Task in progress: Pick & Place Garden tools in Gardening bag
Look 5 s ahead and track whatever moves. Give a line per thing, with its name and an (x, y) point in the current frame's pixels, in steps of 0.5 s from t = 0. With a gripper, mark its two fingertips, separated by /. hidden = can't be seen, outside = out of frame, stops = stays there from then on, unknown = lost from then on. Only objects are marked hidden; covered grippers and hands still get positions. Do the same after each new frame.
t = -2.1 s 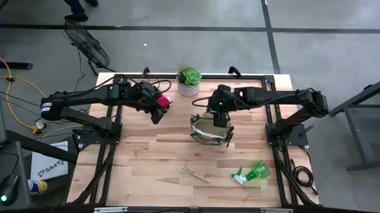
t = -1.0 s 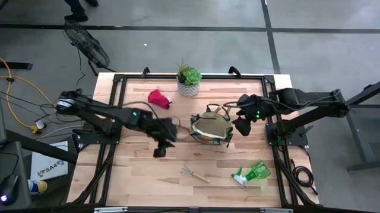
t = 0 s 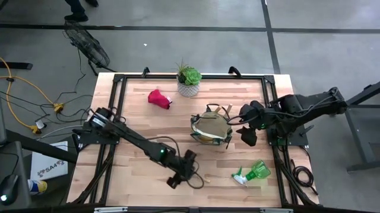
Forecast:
robot's left gripper: (195, 170)/(188, 181) (195, 170)/(189, 180) (192, 171)/(188, 178) (189, 174)/(188, 176) (188, 176)/(188, 177) (188, 175)/(188, 175) (192, 165)/(191, 168) (189, 161)/(186, 170) (189, 163)/(186, 170) (194, 164)/(190, 171) (193, 166)/(189, 173)

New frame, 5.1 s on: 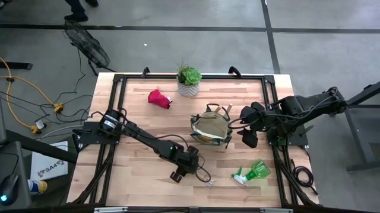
small wooden-handled garden rake: (199, 177) (199, 176) hidden hidden hidden hidden (208, 133) (207, 135) (206, 137) (204, 135) (201, 130)
robot's left gripper: (193, 166)/(189, 172) (190, 170)/(189, 172) (182, 169)/(182, 171) (186, 159)/(187, 162) (197, 138)/(199, 140) (201, 135)/(202, 137) (201, 134)/(202, 136) (201, 135)/(202, 136) (200, 132)/(202, 136) (192, 121)/(193, 127) (198, 112)/(197, 120)
robot's right gripper: (238, 133)/(240, 124) (238, 133)/(240, 124) (235, 134)/(237, 124) (230, 140)/(230, 130) (224, 149)/(223, 137) (206, 139)/(206, 129) (204, 138)/(205, 128) (207, 134)/(207, 131) (207, 135)/(207, 132) (208, 134)/(209, 131) (197, 130)/(197, 127)

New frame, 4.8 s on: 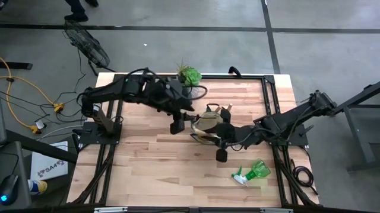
small wooden-handled garden rake: (202, 133) (199, 127) (199, 121) (202, 117) (202, 118) (201, 118) (200, 119) stops
robot's left gripper: (193, 111)/(194, 119) (197, 112)/(196, 121) (192, 110)/(190, 119) (197, 106)/(195, 117) (208, 112)/(206, 122) (211, 116)/(209, 123) (209, 117)/(208, 121) (204, 110)/(203, 114) (205, 112)/(204, 116) stops
robot's right gripper: (202, 135)/(202, 132) (195, 127)/(195, 124) (196, 122)/(197, 118) (200, 119)/(201, 115) (200, 118)/(200, 114) (199, 119)/(199, 115) (198, 119)/(199, 112) (206, 127)/(209, 117) (202, 115)/(204, 105) (193, 115)/(194, 105) (191, 113)/(192, 104)

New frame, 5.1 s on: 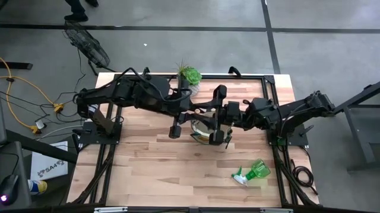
small wooden-handled garden rake: (198, 117) (199, 118) (199, 118) (198, 117) (198, 117) (201, 118) (199, 124) (194, 133) (189, 141) (184, 147) (187, 147)
robot's left gripper: (204, 114)/(204, 117) (205, 115)/(205, 119) (205, 115)/(205, 119) (202, 113)/(202, 119) (197, 113)/(196, 118) (183, 110)/(183, 116) (181, 114)/(180, 119) (178, 125)/(178, 129) (171, 128)/(171, 132) (170, 130)/(170, 134) (164, 130)/(163, 134)
robot's right gripper: (191, 113)/(192, 105) (190, 112)/(190, 109) (190, 112)/(190, 109) (190, 111)/(191, 108) (192, 110)/(193, 107) (196, 111)/(197, 108) (195, 121)/(196, 118) (189, 132)/(190, 130) (180, 137)/(181, 135) (170, 138)/(171, 135) (185, 134)/(186, 132)

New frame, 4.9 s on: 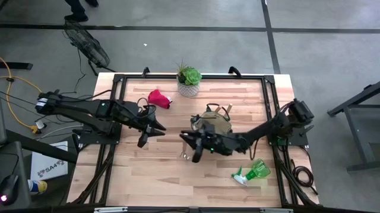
small wooden-handled garden rake: (185, 149) (195, 141) (196, 134) (196, 129) (195, 126) stops
robot's right gripper: (179, 135)/(180, 133) (189, 131)/(190, 129) (192, 130)/(193, 127) (189, 127)/(190, 125) (189, 125)/(189, 123) (189, 122)/(190, 120) (190, 119)/(191, 117) (189, 119)/(190, 117) (189, 121)/(189, 119) (188, 122)/(190, 118) (189, 123)/(190, 122)

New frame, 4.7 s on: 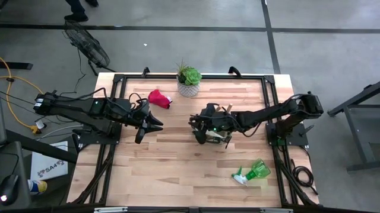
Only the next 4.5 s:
robot's right gripper: (188, 123)/(189, 121) (192, 124)/(193, 122) (192, 130)/(193, 127) (201, 124)/(201, 122) (198, 125)/(198, 125) (189, 126)/(189, 126) (195, 129)/(195, 129) (194, 128)/(194, 128) (189, 130)/(189, 130) (201, 132)/(201, 132)

